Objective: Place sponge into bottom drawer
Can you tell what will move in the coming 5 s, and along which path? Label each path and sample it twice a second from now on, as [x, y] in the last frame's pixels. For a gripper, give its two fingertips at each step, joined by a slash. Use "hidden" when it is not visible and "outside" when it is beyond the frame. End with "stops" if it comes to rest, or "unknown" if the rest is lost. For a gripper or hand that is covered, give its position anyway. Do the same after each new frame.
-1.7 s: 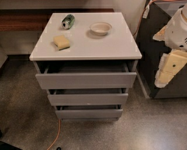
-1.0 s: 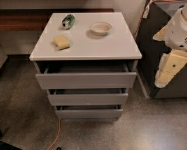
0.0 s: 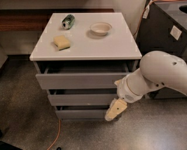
robot gripper: [107, 119]/[115, 83] [106, 121]/[114, 85] [101, 127]/[108, 93] [89, 131]/[95, 99] [83, 134]/[88, 105] [79, 138]/[83, 110] [76, 142]/[78, 116] [79, 144]/[82, 119] [83, 143]/[86, 118] [85, 141]/[88, 117] [85, 138]/[89, 114]

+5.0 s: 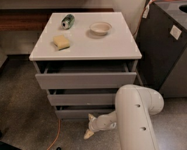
robot gripper: [85, 138]/[89, 114] [87, 135]/[91, 112] [89, 131]/[93, 109] [90, 129]/[93, 107] [91, 127]/[95, 106] [91, 125]/[95, 106] [92, 120]/[95, 107] [92, 116]/[94, 108] [93, 116]/[94, 109] stops

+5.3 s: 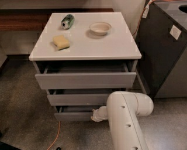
robot gripper: [91, 117]/[93, 110] [91, 117]/[93, 110] [91, 117]/[93, 110] [91, 117]/[93, 110] [91, 117]/[93, 110] [91, 119]/[93, 111] [89, 123]/[91, 112] [89, 130]/[92, 110] [88, 132]/[92, 109] [88, 134]/[91, 111] [87, 134]/[91, 111]

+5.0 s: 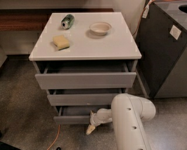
gray bottom drawer: [89, 113] [89, 114] [89, 114] [89, 114] [89, 114] [89, 118] [89, 122] stops
robot gripper: [87, 134]/[91, 111] [87, 134]/[90, 111] [86, 135]/[90, 112] [86, 135]/[90, 112] [86, 135]/[90, 112] [82, 143]/[86, 120] [77, 149]/[82, 127] [76, 148]/[81, 124] [76, 147]/[80, 120] [75, 145]/[79, 116] [74, 143]/[77, 112]

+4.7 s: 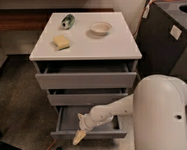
robot gripper: [75, 144]/[78, 114] [74, 142]/[77, 111] [74, 138]/[76, 106] [74, 132]/[77, 101] [75, 127]/[77, 96] [74, 119]/[75, 87] [72, 111]/[72, 79] [70, 97]/[69, 64] [67, 86]/[66, 52] [65, 78]/[64, 43] [65, 72]/[65, 39]

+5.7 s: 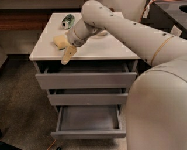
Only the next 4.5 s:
yellow sponge: [62, 42] [62, 42] [62, 42] [62, 42] [62, 42] [62, 42] [61, 41] [59, 42] [54, 49] [50, 54]
robot gripper: [63, 63]/[65, 33] [61, 62]/[64, 33] [61, 59]/[65, 31] [62, 56]/[68, 29] [62, 54]/[71, 29] [60, 51]/[70, 30] [60, 48]/[67, 33] [58, 48]/[63, 39] [55, 57]/[58, 46] [53, 62]/[54, 52]

